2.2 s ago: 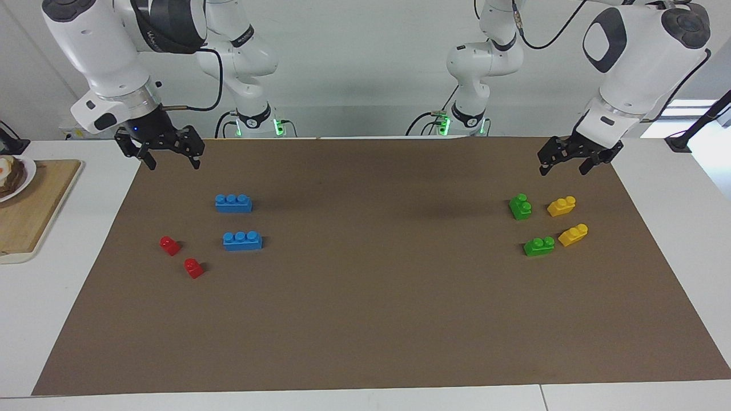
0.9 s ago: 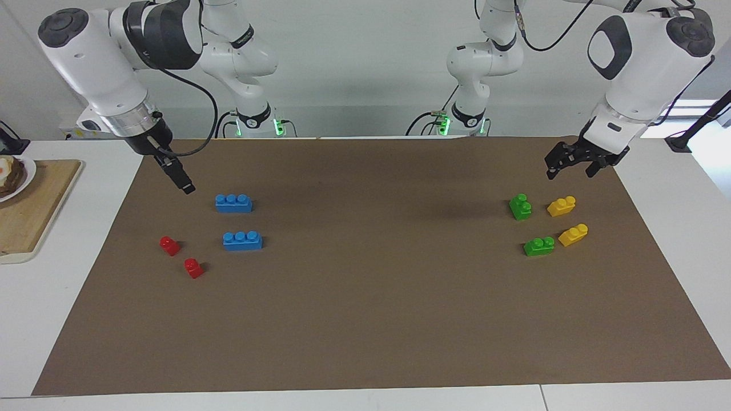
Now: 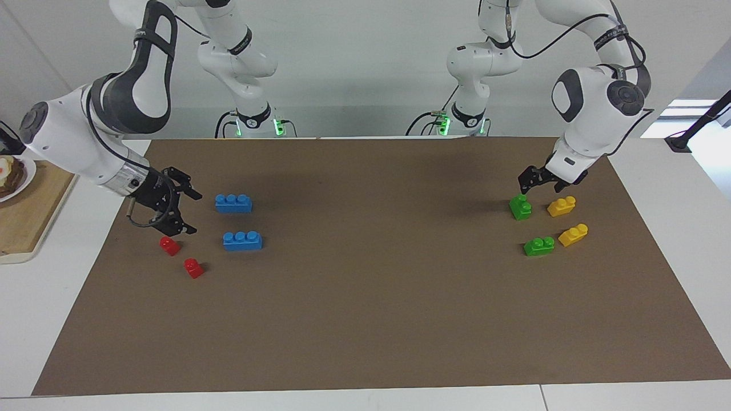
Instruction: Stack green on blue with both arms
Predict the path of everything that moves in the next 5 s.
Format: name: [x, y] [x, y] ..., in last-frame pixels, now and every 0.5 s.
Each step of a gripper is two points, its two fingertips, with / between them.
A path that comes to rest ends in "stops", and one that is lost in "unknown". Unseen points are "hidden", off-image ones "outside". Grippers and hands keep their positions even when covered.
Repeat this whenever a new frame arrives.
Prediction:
long blue brick: [242, 241] [242, 241] [242, 241] [242, 241] [242, 241] [242, 241] [242, 241] [243, 238] [270, 239] [317, 239] [365, 240]
green brick: [521, 207] [521, 207] [521, 208] [521, 208] [521, 209] [521, 209] [521, 209] [533, 208] [536, 207] [535, 207] [528, 207]
robot's left gripper: [525, 192]/[556, 190] [516, 199]/[546, 198] [515, 201]/[543, 199] [512, 203]/[540, 201] [510, 206]/[537, 204] [508, 209]/[535, 207] [514, 210]/[524, 209] [523, 209]/[534, 208] [532, 206]/[543, 205] [524, 206]/[535, 204] [519, 207]/[530, 204]
robot's right gripper: [199, 200]/[194, 232] [215, 212]/[209, 243] [225, 216]/[219, 245] [231, 218]/[225, 246] [233, 218]/[228, 247] [233, 223]/[228, 251] [237, 226]/[231, 251] [236, 236]/[234, 246] [245, 242]/[242, 252] [311, 238]/[310, 248] [358, 240]/[357, 250]

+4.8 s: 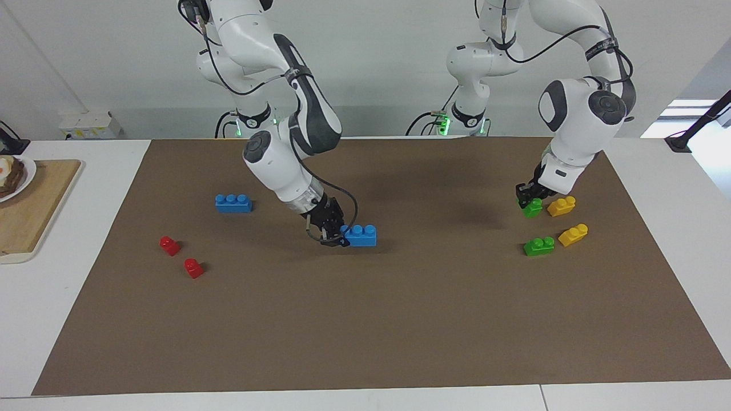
long blue brick: [359, 236] [374, 244] [375, 248] stops
green brick: [532, 207] [524, 207] [494, 208] [455, 211] [420, 223] [403, 231] [386, 238] [383, 239] stops
robot's left gripper: [524, 206]/[534, 204] [515, 207]/[525, 204] [494, 210]/[502, 204] [461, 214]/[464, 205] [422, 233]/[420, 222] [398, 248]/[395, 237] [387, 248]/[386, 237] [382, 247]/[381, 236] stops
robot's right gripper: [347, 235]/[347, 245] [365, 243]/[364, 253] stops

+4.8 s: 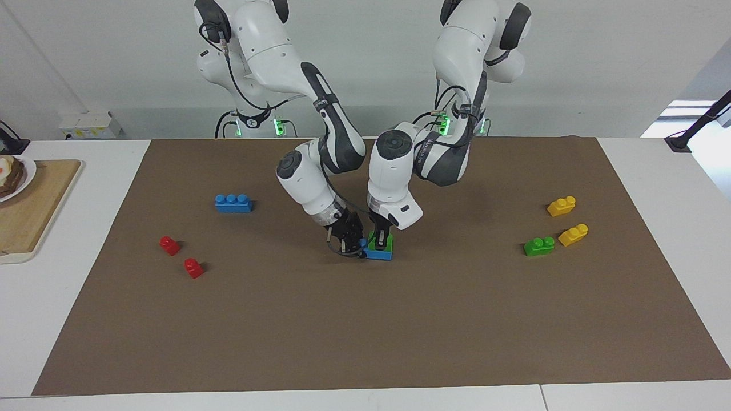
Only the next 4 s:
robot's left gripper: [380, 250]/[380, 240] [387, 255]/[390, 228] [435, 245]/[441, 217] [516, 232]/[533, 209] [534, 206]/[562, 192] [552, 175]/[583, 165] [539, 169]/[572, 163] [537, 170]/[570, 165] [542, 167]/[576, 163]
robot's right gripper: [365, 248]/[364, 257] [363, 248]/[361, 259] [357, 242]/[351, 267] [337, 246]/[332, 273] [298, 247]/[310, 269] [236, 220]/[268, 228] [198, 184]/[236, 181] [188, 176]/[227, 174] [181, 175]/[220, 174]

